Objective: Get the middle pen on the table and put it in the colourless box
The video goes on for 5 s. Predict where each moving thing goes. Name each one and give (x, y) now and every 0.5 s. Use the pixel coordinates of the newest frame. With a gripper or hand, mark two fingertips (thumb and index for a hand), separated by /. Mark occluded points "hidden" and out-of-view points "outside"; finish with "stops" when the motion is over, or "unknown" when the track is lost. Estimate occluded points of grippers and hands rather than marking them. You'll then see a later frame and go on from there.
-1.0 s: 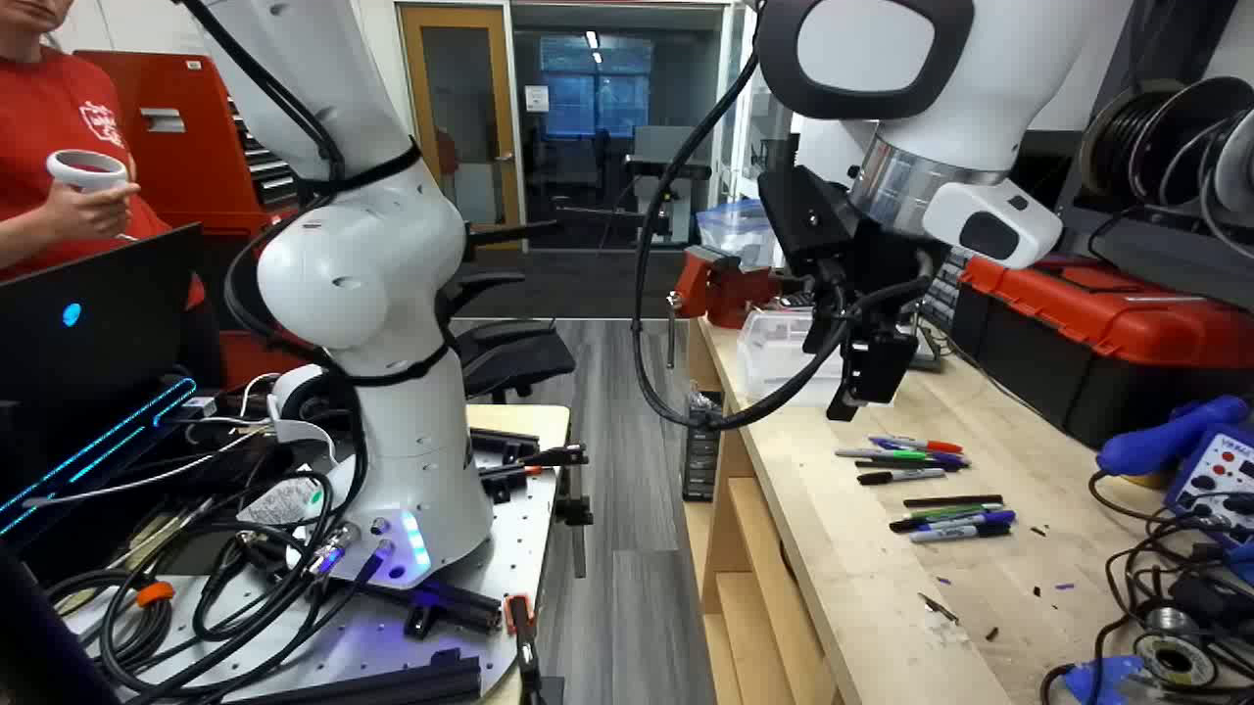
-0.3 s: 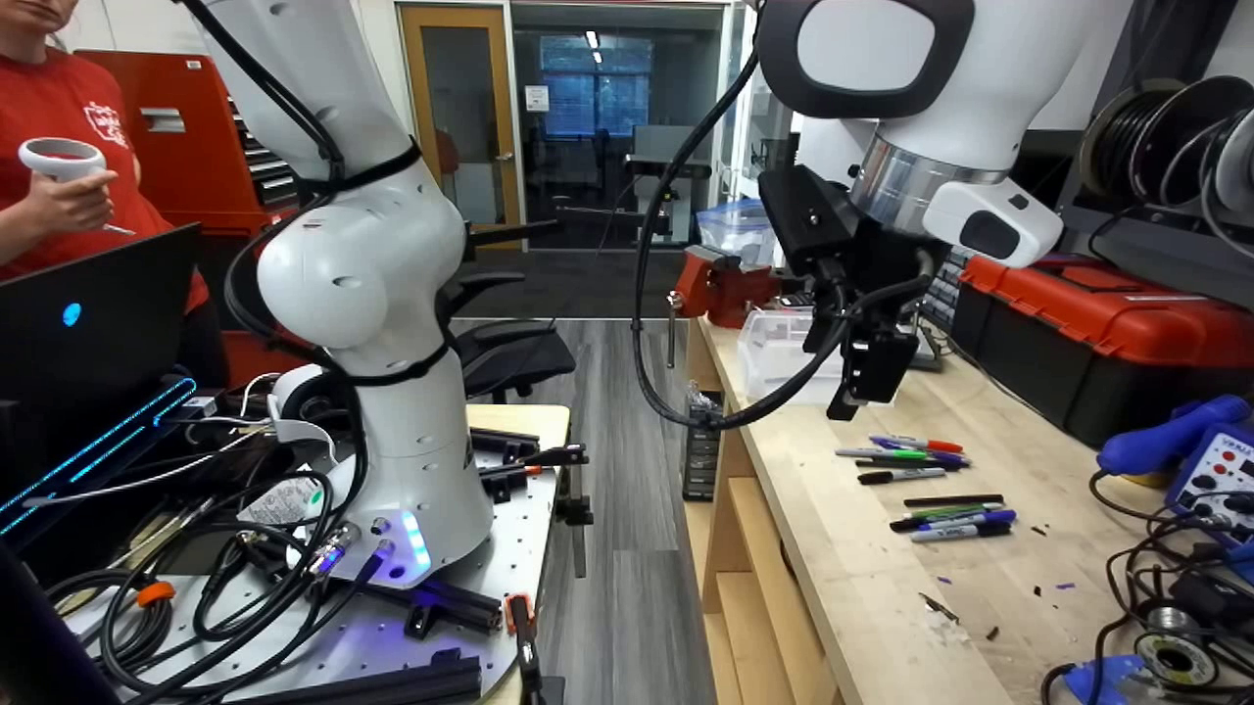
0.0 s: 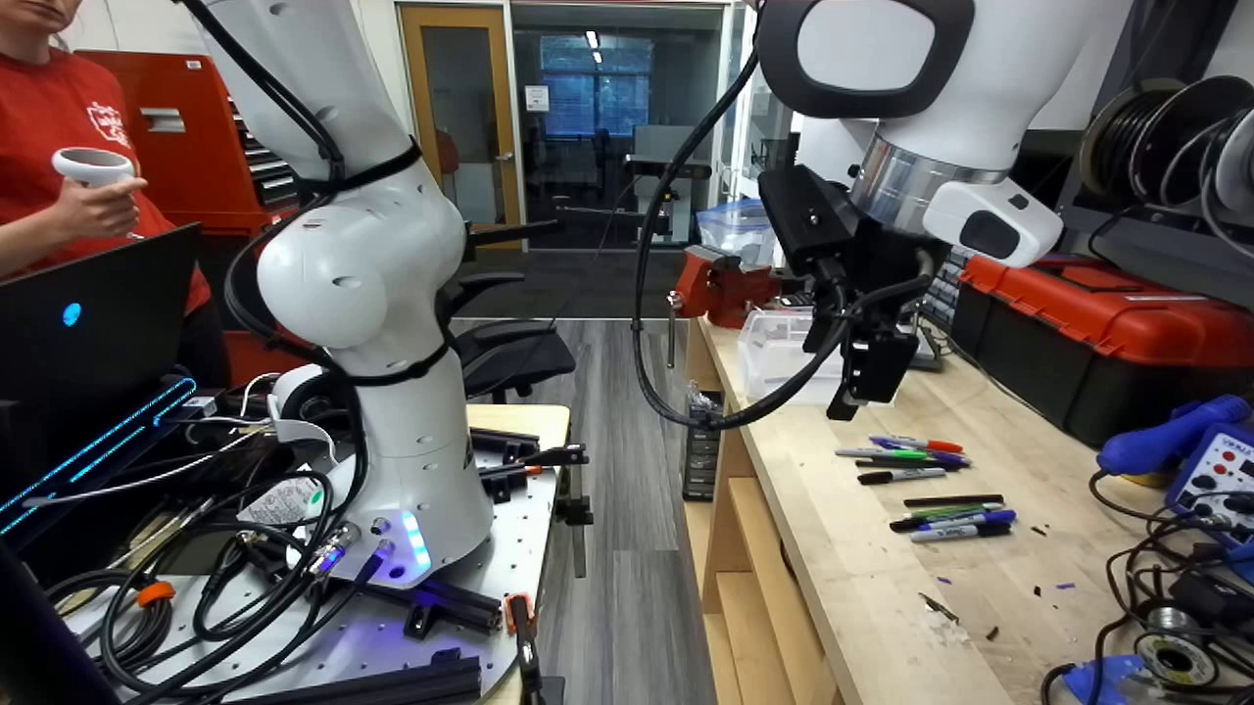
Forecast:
human hand: (106, 176)/(147, 184) (180, 199)/(217, 199) (235, 213)/(264, 219) (209, 191)/(244, 196) (183, 169)/(223, 173) (216, 184)/(253, 186) (236, 213)/(267, 221) (229, 231)/(261, 238) (215, 231)/(248, 238) (200, 220)/(232, 229) (184, 209)/(216, 221)
gripper: (838, 418)/(814, 357) (850, 407)/(820, 353) (880, 416)/(845, 370) (902, 420)/(867, 377) (900, 422)/(865, 379) (888, 413)/(852, 375) (903, 436)/(862, 402) (915, 473)/(873, 438) (915, 499)/(873, 462) (916, 501)/(873, 464) (895, 488)/(872, 467)

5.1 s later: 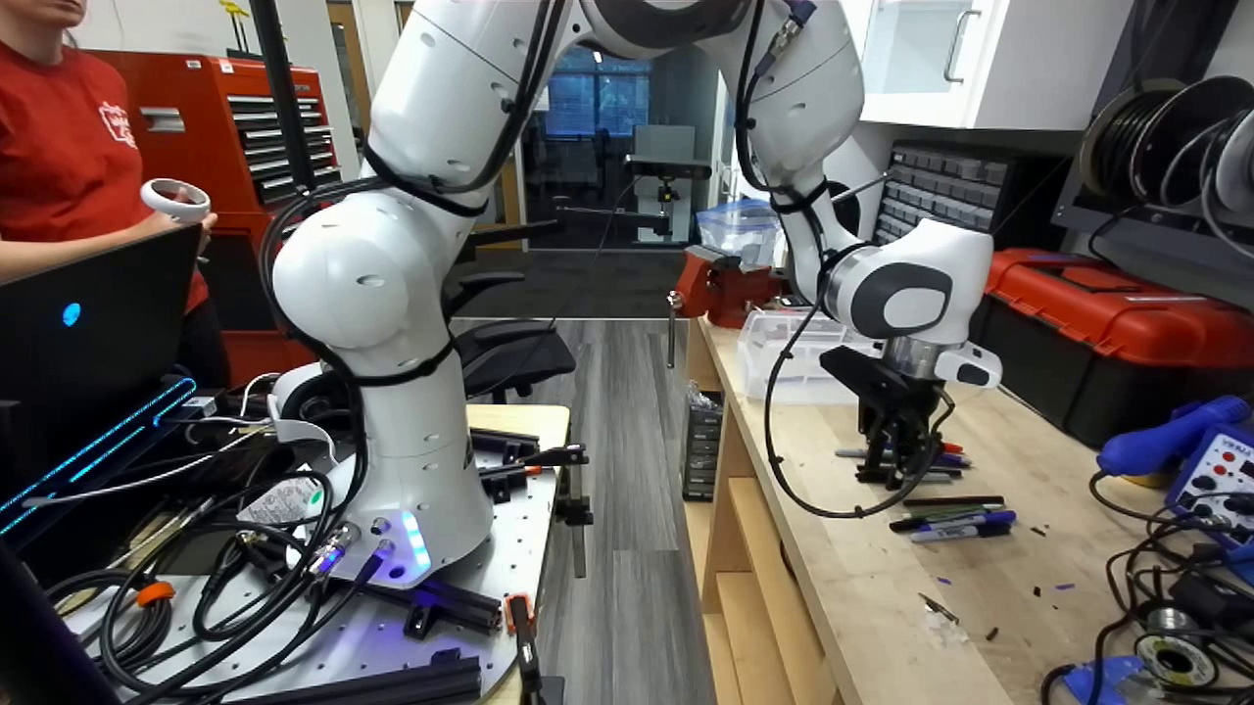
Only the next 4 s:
black-capped grey marker pen: (901, 476) (901, 480) (922, 468) (924, 393) (912, 328) (871, 317) (829, 306) (804, 313) (799, 329)
human hand: (182, 208)/(214, 219) (164, 208)/(201, 219) (140, 136)/(178, 144) (166, 107)/(202, 116) (199, 100)/(233, 109) (232, 128)/(262, 138) (265, 157)/(290, 167) (287, 168)/(314, 176) (294, 163)/(325, 168)
gripper: (893, 487)/(872, 468) (876, 486)/(871, 480) (894, 480)/(889, 473) (924, 397)/(918, 391) (884, 325)/(879, 319) (834, 298)/(830, 292) (790, 294)/(787, 289) (775, 323)/(771, 318) (790, 334)/(781, 321)

